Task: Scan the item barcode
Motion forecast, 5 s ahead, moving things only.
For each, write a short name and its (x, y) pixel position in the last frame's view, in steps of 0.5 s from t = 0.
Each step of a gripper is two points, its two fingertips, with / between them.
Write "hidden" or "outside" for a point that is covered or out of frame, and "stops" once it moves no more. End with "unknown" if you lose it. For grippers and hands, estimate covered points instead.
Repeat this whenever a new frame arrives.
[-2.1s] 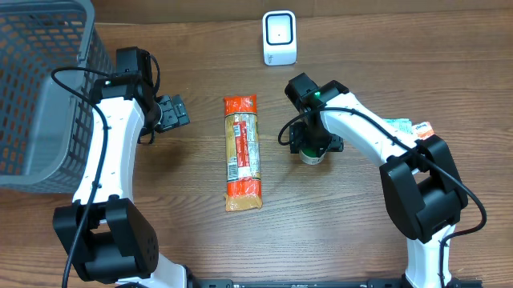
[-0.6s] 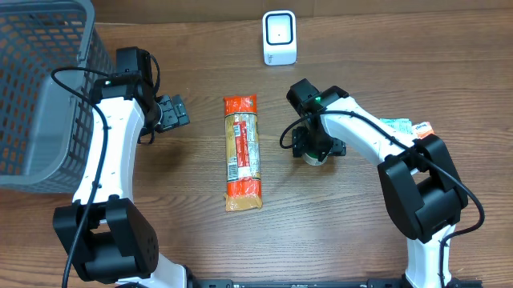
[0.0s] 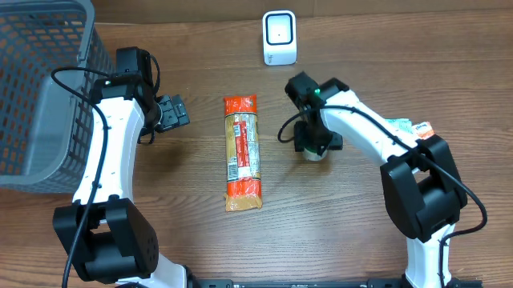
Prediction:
green-lidded jar: (317, 146) (310, 117) (321, 80) (296, 47) (285, 24) (282, 12) stops
right gripper: (301, 149)/(333, 146) (294, 121)/(326, 120) (305, 84)/(337, 84) (281, 52)/(310, 50) (273, 29)/(299, 26) (271, 15)/(295, 12) stops

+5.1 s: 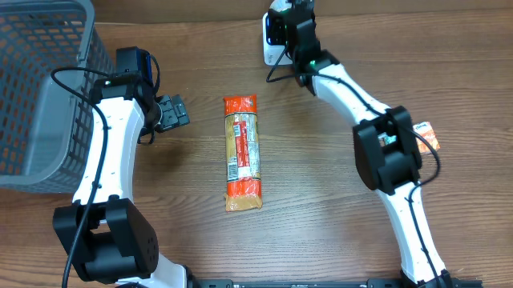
green-lidded jar: (281, 11) hidden (371, 116) (367, 134) (370, 139) stops
left gripper: (180, 98)/(188, 122) (180, 98)/(188, 122) (180, 98)/(188, 122) (180, 98)/(188, 122) (180, 98)/(188, 122) (180, 98)/(188, 122) (180, 98)/(188, 122) (180, 98)/(188, 122) (180, 97)/(188, 121) (180, 96)/(188, 120) (208, 100)/(213, 124)
right gripper: (270, 15)/(294, 10) (330, 37)/(359, 37) (356, 113)/(388, 113) (352, 132)/(384, 132) (346, 126)/(398, 128) (340, 106)/(393, 112) (281, 132)/(317, 138) (258, 140)/(277, 158) (240, 146)/(245, 173) (241, 148)/(246, 177) (253, 148)/(257, 169)

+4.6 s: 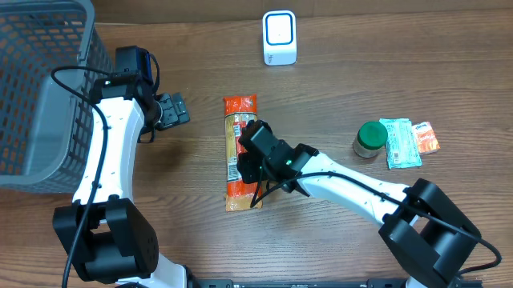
thin red stick sachet: (241, 149) (241, 149) (242, 149) (242, 149) (243, 149) (244, 150) (248, 155) (252, 154) (245, 149) (240, 147) (237, 144)
left gripper: (180, 95)/(188, 120) (216, 101)/(219, 126) (229, 109)/(231, 132) (237, 114)/(238, 136) (237, 114)/(239, 136) (236, 113)/(238, 136) (223, 93)/(226, 117) (226, 97)/(228, 111) (238, 111)/(238, 115) (236, 113)/(236, 117) (236, 115)/(236, 119)
right gripper: (241, 148)/(246, 178) (256, 148)/(260, 167) (255, 151)/(255, 170) (251, 154)/(250, 172) (249, 155)/(246, 172) (249, 160)/(248, 173) (255, 168)/(256, 177) (260, 169)/(262, 175) (254, 166)/(256, 170) (248, 162)/(250, 166) (244, 159)/(246, 164)

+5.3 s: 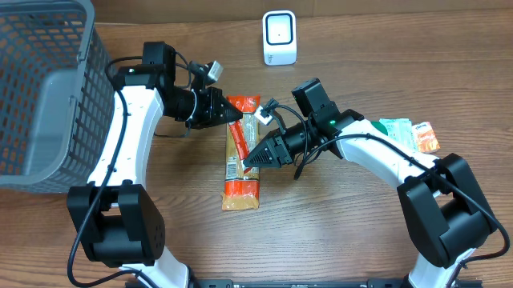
thin red stick sachet: (240, 142) (248, 145) (254, 142) (257, 142) (259, 143) (262, 144) (270, 169) (274, 174) (274, 147) (288, 97) (302, 40)
left gripper: (241, 114)/(241, 118) (247, 114)/(246, 118) (250, 108)/(250, 112) (242, 100)/(242, 104) (234, 91)/(234, 95) (226, 83)/(226, 87) (208, 81)/(211, 97) (197, 80)/(201, 103) stops
right gripper: (244, 161)/(245, 166) (259, 144)/(261, 150) (260, 149)/(261, 154) (263, 152)/(265, 157) (267, 156)/(269, 161) (271, 159)/(273, 164) (285, 182)/(288, 186) (294, 185)/(297, 190) (294, 159)/(297, 163) (298, 114)/(303, 119) (308, 61)/(313, 60)

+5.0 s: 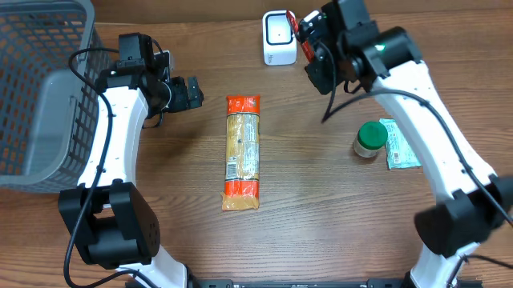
thin red stick sachet: (302, 40) (289, 48) (285, 51) (286, 51) (286, 50) (302, 76) (317, 101) (328, 129) (330, 130) (331, 130) (346, 133)
right gripper: (308, 61)/(313, 60) (295, 70)/(301, 68) (289, 74)/(295, 73) (289, 74)/(295, 73) (289, 74)/(295, 73) (304, 96)/(310, 95) (318, 118)/(325, 117) (328, 140)/(336, 138) (321, 131)/(341, 131) (319, 142)/(337, 140) (330, 144)/(346, 143)

